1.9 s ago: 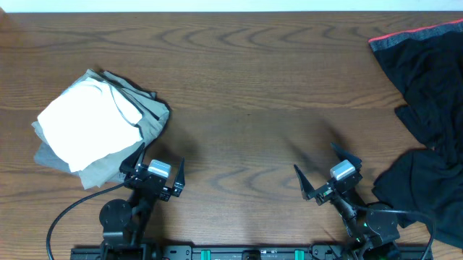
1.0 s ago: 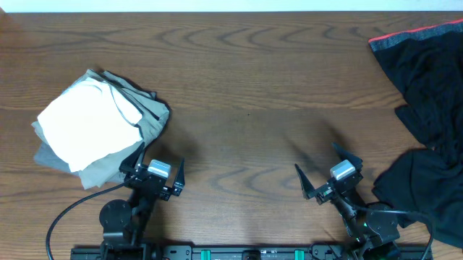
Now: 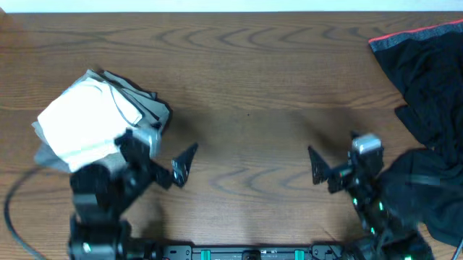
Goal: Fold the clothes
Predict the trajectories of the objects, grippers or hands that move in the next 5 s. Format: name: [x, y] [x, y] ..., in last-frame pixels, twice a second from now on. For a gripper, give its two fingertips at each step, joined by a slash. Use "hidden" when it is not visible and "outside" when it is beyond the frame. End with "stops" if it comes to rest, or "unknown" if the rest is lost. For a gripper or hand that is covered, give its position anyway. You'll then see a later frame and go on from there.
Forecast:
black t-shirt: [438, 144] [438, 144] [438, 144] [438, 144] [438, 144] [431, 139] [406, 134] [380, 134] [368, 134] stops
black pants with red-trimmed grey waistband: [437, 114] [437, 114] [437, 114] [437, 114] [437, 114] [433, 114] [408, 115] [374, 114] [360, 113] stops
robot's left gripper: [160, 123]/[195, 141] [160, 86]/[194, 96] [161, 94]/[195, 103] [162, 99]/[195, 106] [164, 101]/[196, 107] [164, 101]/[196, 106] [164, 101]/[196, 106] [164, 101]/[196, 106] [172, 97]/[203, 103] [219, 92]/[246, 100] [228, 102]/[255, 104]
robot's right gripper: [311, 146]/[350, 133] [325, 90]/[364, 91] [354, 85]/[385, 99] [394, 83]/[416, 99] [399, 105]/[409, 113] [389, 85]/[389, 85] [316, 66]/[316, 66] [257, 84]/[257, 84] [230, 106]/[235, 103] [306, 84]/[324, 87] [354, 76]/[375, 86]

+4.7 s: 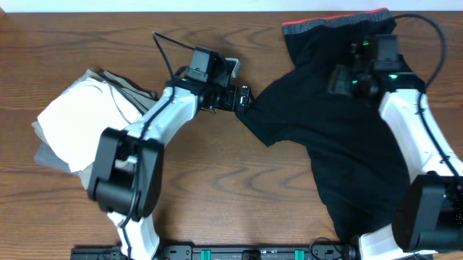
black t-shirt: [365, 134] [365, 134] [365, 134] [365, 134] [365, 134] [365, 134] [365, 134] [365, 134] [361, 133] [352, 132] [352, 132]
black pants with red-trimmed grey waistband: [360, 113] [360, 113] [360, 113] [360, 113] [360, 113] [360, 113] [360, 113] [360, 113] [357, 113] [349, 114] [349, 114]
robot's left gripper: [226, 96]/[253, 100] [233, 102]/[260, 105] [236, 123]/[263, 126] [213, 130]/[244, 133] [225, 108]/[255, 111] [235, 115]/[263, 119] [241, 119]/[269, 122] [243, 120]/[259, 122] [240, 131]/[241, 131] [230, 113]/[231, 113] [229, 113]/[230, 113]
robot's right gripper: [331, 79]/[352, 86] [355, 76]/[377, 87] [367, 72]/[371, 74] [364, 76]/[365, 77] [364, 76]/[372, 81] [371, 76]/[376, 80] [371, 76]/[376, 80] [371, 78]/[375, 82] [378, 72]/[381, 74] [400, 73]/[407, 80] [390, 73]/[399, 84]

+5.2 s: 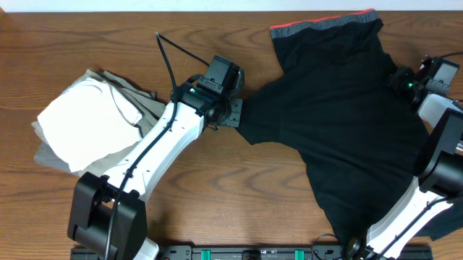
black t-shirt: [352, 132] [348, 128] [331, 124] [287, 113] [255, 108] [244, 116] [247, 112] [250, 108] [252, 108] [259, 111] [264, 113]
black pants with red-trimmed grey waistband: [349, 114] [342, 115] [335, 116] [335, 116] [335, 116] [335, 116] [335, 116] [335, 116] [337, 115] [375, 127] [399, 136]
robot's left gripper: [229, 113]/[230, 113] [225, 109]/[225, 109] [176, 93]/[177, 93] [109, 95]/[110, 95] [53, 93]/[54, 93] [22, 108]/[23, 108] [104, 34]/[105, 34] [95, 44]/[119, 42] [102, 48]/[140, 44] [103, 48]/[143, 42] [118, 49]/[156, 44]
robot's right gripper: [390, 72]/[397, 82] [406, 53]/[406, 53] [455, 11]/[455, 11] [451, 5]/[451, 5] [438, 13]/[438, 13] [428, 23]/[428, 23] [351, 15]/[351, 15] [342, 59]/[349, 65] [351, 80]/[351, 80] [448, 112]/[448, 112] outside

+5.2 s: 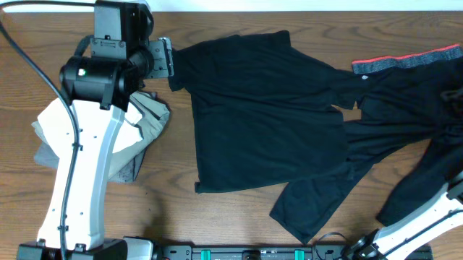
black t-shirt: [264, 113] [264, 113] [264, 113] [264, 113] [264, 113] [264, 113] [265, 113] [284, 115] [304, 120] stops
black pants with red-trimmed grey waistband: [399, 136] [399, 136] [404, 135] [412, 133] [415, 133] [415, 133] [415, 133] [421, 132] [427, 131] stops
robot's left gripper: [134, 53]/[165, 51] [141, 60]/[171, 58] [141, 59]/[171, 58] [141, 59]/[171, 58] [141, 60]/[171, 58] [141, 62]/[171, 60] [141, 62]/[171, 61] [141, 63]/[171, 61] [161, 71]/[189, 71] [227, 142]/[249, 149] [241, 158]/[260, 164]
robot's right gripper: [444, 94]/[445, 96] [378, 121]/[380, 123] [392, 130]/[394, 132] outside [444, 98]/[449, 104] [366, 119]/[374, 122] [346, 152]/[356, 156] [370, 162]/[370, 162] [409, 165]/[409, 166] [405, 166]/[407, 169] [403, 169]/[405, 172]

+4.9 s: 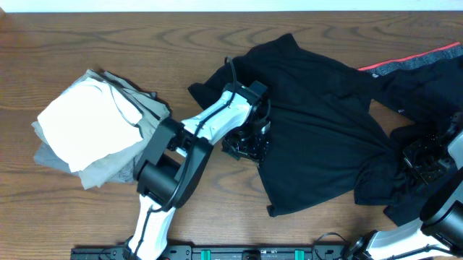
black t-shirt: [304, 120] [304, 120] [284, 118] [260, 113] stops
black pants with red-trimmed grey waistband: [427, 131] [427, 131] [425, 133] [424, 133] [429, 133] [430, 133] [430, 133] [436, 150] [437, 156] stops
robot's left gripper: [239, 159]/[259, 166] [253, 149]/[256, 149] [201, 144]/[202, 144] [174, 139]/[175, 138] [176, 139]/[177, 139] [176, 128]/[185, 127] [172, 89]/[200, 82] [169, 84]/[200, 77] [177, 80]/[209, 75] [172, 72]/[206, 69] [170, 72]/[207, 70]
robot's right gripper: [403, 169]/[405, 172] [402, 170]/[405, 173] [397, 167]/[400, 171] [401, 169]/[401, 169] outside [443, 100]/[443, 101] [382, 80]/[382, 80] [432, 96]/[432, 96] [442, 72]/[448, 83] [407, 131]/[416, 141] [395, 184]/[402, 192]

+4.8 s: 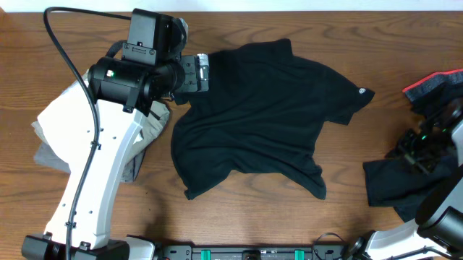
black pants with red-trimmed grey waistband: [436, 153] [438, 155] [439, 157] [442, 156] [448, 151] stops
robot's left gripper: [171, 72]/[207, 70] [170, 71]/[208, 70] [169, 70]/[208, 69] [169, 68]/[209, 68] [169, 68]/[209, 68] [170, 66]/[209, 67] [174, 107]/[211, 110] [169, 165]/[201, 161] [175, 190]/[195, 186] [192, 192]/[193, 191] [192, 192]/[193, 191]
robot's right gripper: [387, 158]/[396, 167] [430, 207]/[436, 216] [462, 191]/outside [404, 175]/[407, 180] outside outside [382, 108]/[394, 119] [337, 138]/[355, 144] [322, 169]/[340, 173] [319, 181]/[335, 184] [317, 189]/[326, 190]

